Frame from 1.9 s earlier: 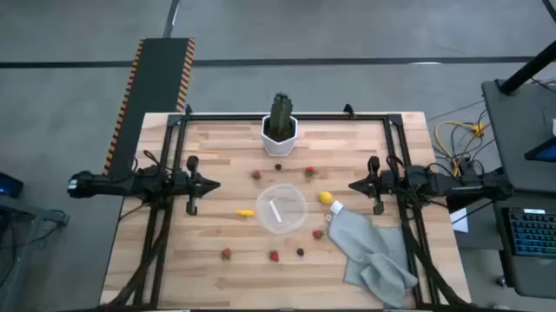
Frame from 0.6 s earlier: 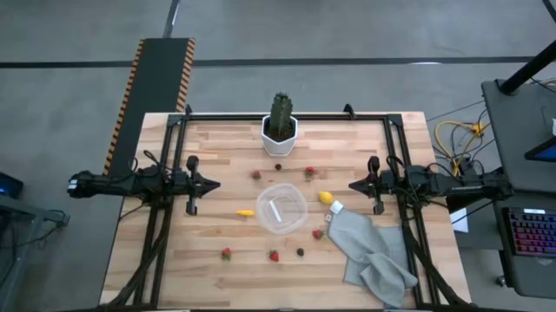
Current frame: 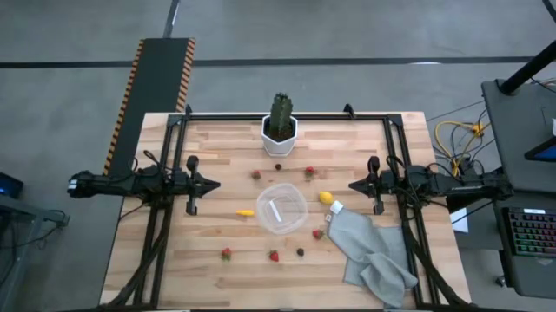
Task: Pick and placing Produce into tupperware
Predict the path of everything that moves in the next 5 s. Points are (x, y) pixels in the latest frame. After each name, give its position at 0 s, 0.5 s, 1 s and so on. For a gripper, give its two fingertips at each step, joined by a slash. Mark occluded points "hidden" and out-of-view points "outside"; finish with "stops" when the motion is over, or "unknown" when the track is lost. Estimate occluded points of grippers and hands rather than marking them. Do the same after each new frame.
robot's right gripper: (348, 185)/(348, 185) (348, 185)/(348, 185) (348, 185)/(348, 185) (348, 185)/(348, 185) (348, 185)/(348, 185) (348, 185)/(348, 185) (348, 185)/(348, 185) (348, 179)/(348, 176) (349, 179)/(349, 167) (337, 183)/(339, 172) (330, 189)/(332, 178)

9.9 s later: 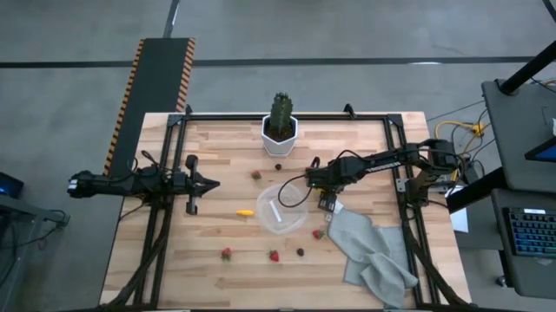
yellow lemon: (324, 194) (323, 193) (321, 193) (321, 193) (321, 193) (321, 193) (322, 194) (322, 195) (322, 195) (316, 191) (301, 194)
robot's right gripper: (325, 194)/(327, 187) (326, 197)/(328, 189) (326, 198)/(330, 182) (319, 198)/(320, 181) (317, 198)/(318, 181) (318, 199)/(318, 182) (320, 200)/(321, 184) (320, 202)/(320, 186) (321, 199)/(321, 189) (316, 197)/(317, 187) (293, 200)/(294, 189)

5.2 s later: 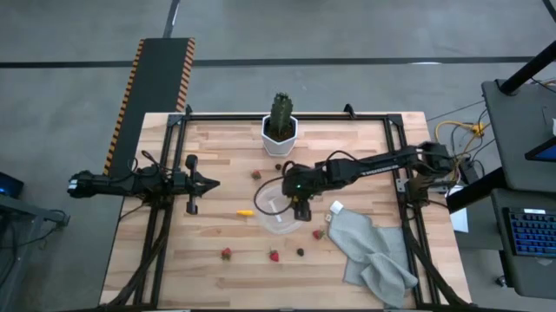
yellow lemon: (295, 197) (291, 202) (292, 204) (293, 205) (298, 209) stops
robot's right gripper: (288, 204)/(288, 193) (291, 211)/(291, 201) (292, 215)/(292, 204) (291, 215)/(290, 201) (285, 195)/(285, 181) (299, 176)/(301, 164) (305, 177)/(308, 161) stops

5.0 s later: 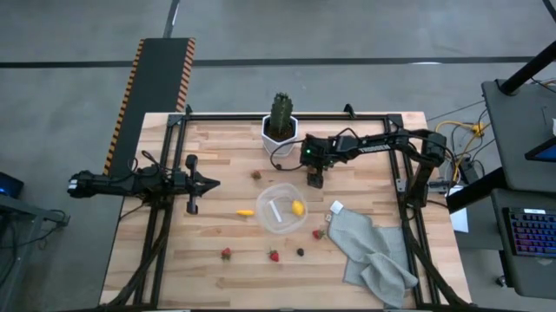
red strawberry: (310, 172) (310, 172) (310, 172) (310, 172) (311, 172) (311, 172) (310, 170) (308, 169) (299, 179) (291, 190) (288, 195)
robot's right gripper: (307, 177)/(310, 162) (307, 174)/(310, 164) (308, 172)/(310, 166) (310, 173)/(311, 167) (310, 174)/(312, 163) (310, 175)/(313, 163) (312, 172)/(313, 167) (310, 170)/(311, 165) (297, 178)/(298, 172) (289, 195)/(289, 189) (289, 199)/(289, 193)

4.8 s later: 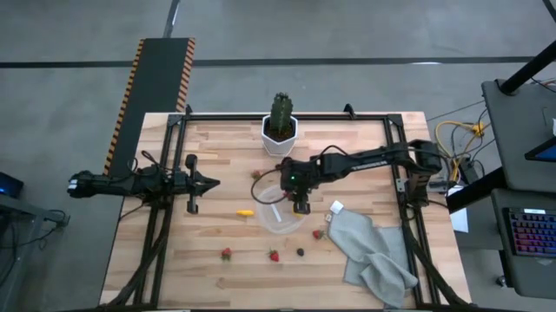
robot's right gripper: (289, 199)/(289, 192) (289, 200)/(289, 192) (291, 200)/(290, 193) (305, 213)/(304, 205) (319, 227)/(319, 219) (324, 238)/(326, 227) (324, 239)/(327, 229) (322, 242)/(324, 232) (322, 241)/(325, 232) (323, 238)/(324, 234) (320, 237)/(320, 237)

